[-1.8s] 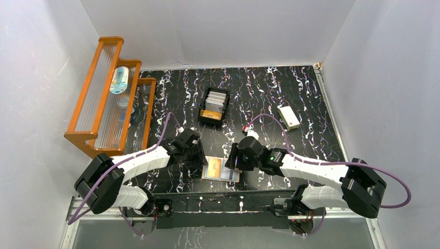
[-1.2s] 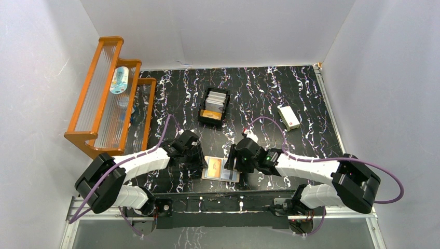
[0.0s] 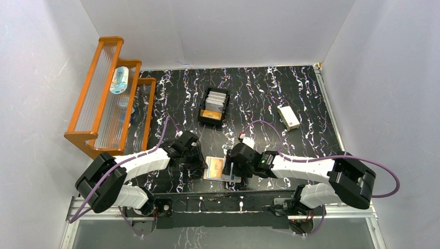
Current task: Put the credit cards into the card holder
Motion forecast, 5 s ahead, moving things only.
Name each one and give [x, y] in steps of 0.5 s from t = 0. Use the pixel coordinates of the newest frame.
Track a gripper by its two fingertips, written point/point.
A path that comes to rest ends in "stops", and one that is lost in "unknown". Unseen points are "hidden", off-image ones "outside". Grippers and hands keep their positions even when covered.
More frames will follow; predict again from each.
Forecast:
robot's left gripper: [205, 168]/[207, 167] [206, 169]/[208, 168] [211, 163]/[214, 161] [208, 160]/[213, 158] [212, 163]/[217, 161] [211, 164]/[216, 163] [211, 164]/[216, 163] [210, 165]/[215, 163] [211, 165]/[217, 164] [215, 166]/[220, 165] [220, 164]/[225, 162]

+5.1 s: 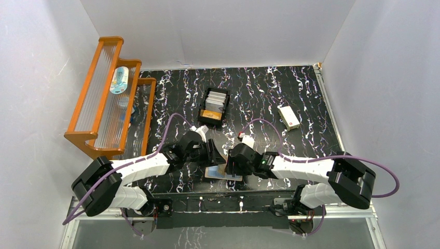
robot's left gripper: [221, 164]/[225, 162] [226, 161]/[230, 160] [231, 167]/[236, 166] [209, 141]/[216, 140] [183, 142]/[202, 144] [179, 144]/[197, 147] [176, 142]/[195, 146] stops
robot's right gripper: [226, 169]/[238, 170] [231, 167]/[242, 167] [242, 152]/[254, 154] [229, 126]/[248, 124] [218, 110]/[229, 103] [215, 106]/[222, 97] [215, 109]/[220, 98] [215, 103]/[217, 99] [215, 102]/[217, 99] stops

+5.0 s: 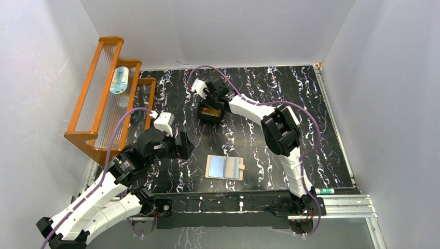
silver credit card: hidden hidden [212, 99] [215, 107] [221, 133] [227, 159] [231, 165] stops
robot's left gripper: [175, 142]/[194, 146] [175, 142]/[194, 146] [176, 143]/[195, 146] [190, 149]/[204, 147] [199, 160]/[205, 159] [209, 166]/[211, 166] [210, 169]/[211, 169] [211, 172]/[211, 172] stops
robot's right gripper: [215, 102]/[216, 101] [216, 101]/[216, 101] [214, 99]/[214, 99] [219, 111]/[219, 111] [229, 140]/[229, 140] [229, 157]/[229, 157] [231, 161]/[231, 161] [232, 164]/[232, 164] [235, 167]/[235, 167] stops

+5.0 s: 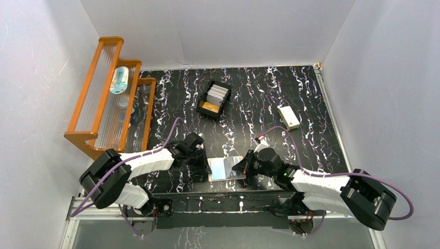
silver credit card: [233, 166] [233, 167] [232, 168] [232, 168] [230, 168] [229, 168] [228, 168] [222, 169] stops
robot's left gripper: [211, 173]/[211, 173] [211, 173]/[211, 173] [211, 173]/[211, 173] [211, 173]/[211, 173] [211, 173]/[211, 173] [211, 173]/[211, 173] [211, 173]/[211, 173] [211, 173]/[211, 173] [205, 168]/[209, 168] [191, 156]/[202, 155] [183, 157]/[200, 155]
robot's right gripper: [234, 167]/[234, 167] [234, 167]/[234, 167] [233, 168]/[233, 168] [232, 168]/[232, 168] [228, 167]/[230, 168] [230, 165]/[237, 166] [227, 165]/[233, 166] [222, 168]/[226, 169] [223, 161]/[231, 161] [223, 112]/[234, 109] [227, 91]/[237, 88]

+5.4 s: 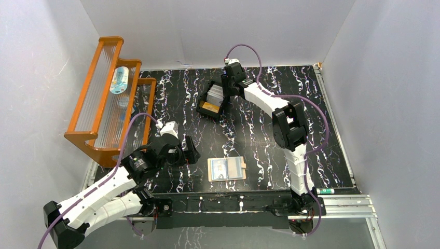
black box of cards: [214, 99] [214, 100] [217, 104] [217, 117] [217, 119] [217, 120] [220, 120] stops
silver credit card: [214, 100] [214, 101] [217, 104] [217, 116] hidden hidden hidden hidden hidden hidden hidden
robot's left gripper: [181, 158]/[200, 155] [181, 161]/[200, 159] [181, 161]/[199, 157] [188, 146]/[206, 139] [182, 142]/[201, 141] [176, 144]/[195, 146] stops
robot's right gripper: [226, 92]/[236, 90] [227, 93]/[233, 93] [230, 102]/[235, 102] [226, 119]/[233, 121] [224, 109]/[235, 107] [216, 116]/[224, 109] [212, 122]/[218, 113] [216, 120]/[222, 110] [218, 118]/[224, 107] [221, 117]/[226, 108] [222, 114]/[225, 108]

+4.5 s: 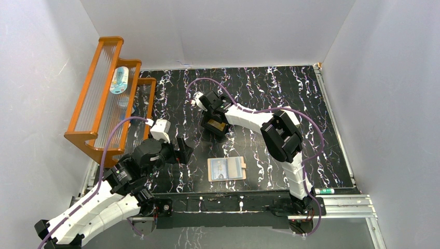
silver credit card: hidden hidden hidden hidden [217, 109] [213, 126] [208, 137] [210, 139] [212, 149] [218, 162] [222, 167]
robot's left gripper: [176, 145]/[193, 148] [176, 145]/[193, 148] [176, 145]/[193, 148] [177, 146]/[194, 149] [186, 152]/[200, 152] [198, 144]/[206, 142] [202, 137]/[205, 137] [206, 136]/[206, 136] [209, 147]/[209, 147] [218, 158]/[218, 158] [221, 163]/[221, 163]
robot's right gripper: [222, 115]/[226, 108] [222, 113]/[225, 109] [223, 111]/[225, 109] [223, 109]/[223, 109] [219, 107]/[219, 107] [216, 127]/[216, 127] [213, 134]/[213, 134] [215, 139]/[217, 139] [230, 150]/[239, 150] [238, 159]/[247, 159] [242, 164]/[248, 164]

